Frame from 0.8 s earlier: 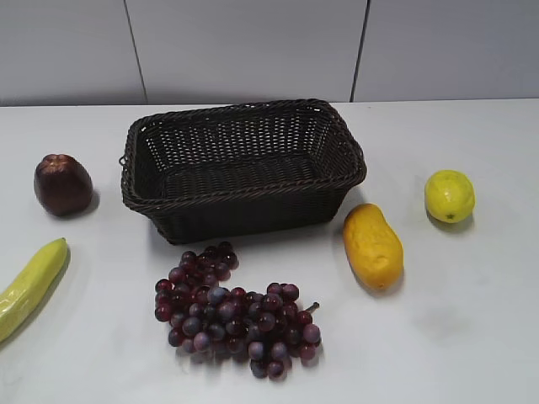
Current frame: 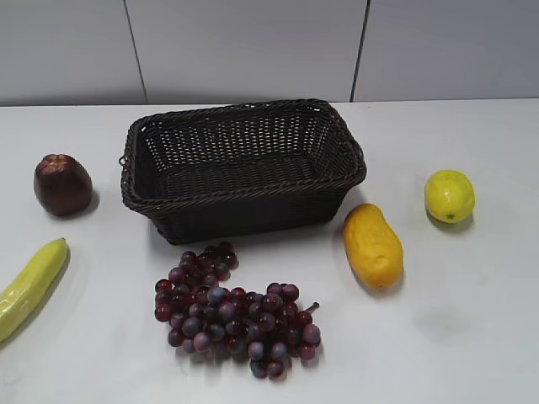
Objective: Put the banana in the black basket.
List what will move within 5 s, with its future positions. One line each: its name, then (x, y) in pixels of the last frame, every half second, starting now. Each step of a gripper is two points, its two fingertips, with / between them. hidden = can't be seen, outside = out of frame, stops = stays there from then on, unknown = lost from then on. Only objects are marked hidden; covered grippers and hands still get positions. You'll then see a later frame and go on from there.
yellow banana: (25, 291) (25, 291) (25, 291) (25, 291) (25, 291) (26, 292) (18, 288) (4, 219) (42, 74) (172, 71) (228, 130)
robot's left gripper: outside outside outside outside/(32, 291) (0, 278)/(50, 294) (14, 287)/(59, 302) (17, 296)/(47, 306) outside/(23, 264) (36, 28)/(72, 28) (198, 21)/(230, 24) (234, 94)/(263, 99)

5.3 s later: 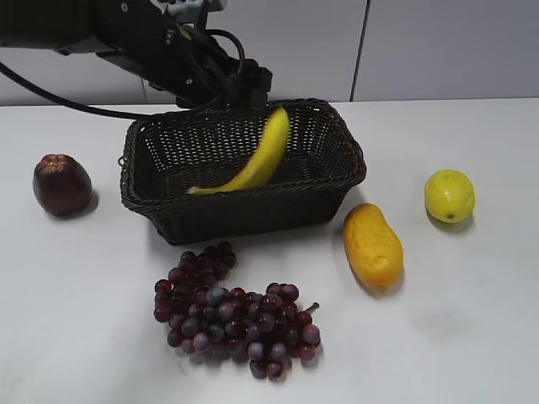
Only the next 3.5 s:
yellow banana: (252, 165) (248, 175) (242, 178) stops
robot's left gripper: (231, 103)/(271, 109) (217, 104)/(262, 109) (130, 70)/(179, 86) outside/(38, 178) outside outside stops

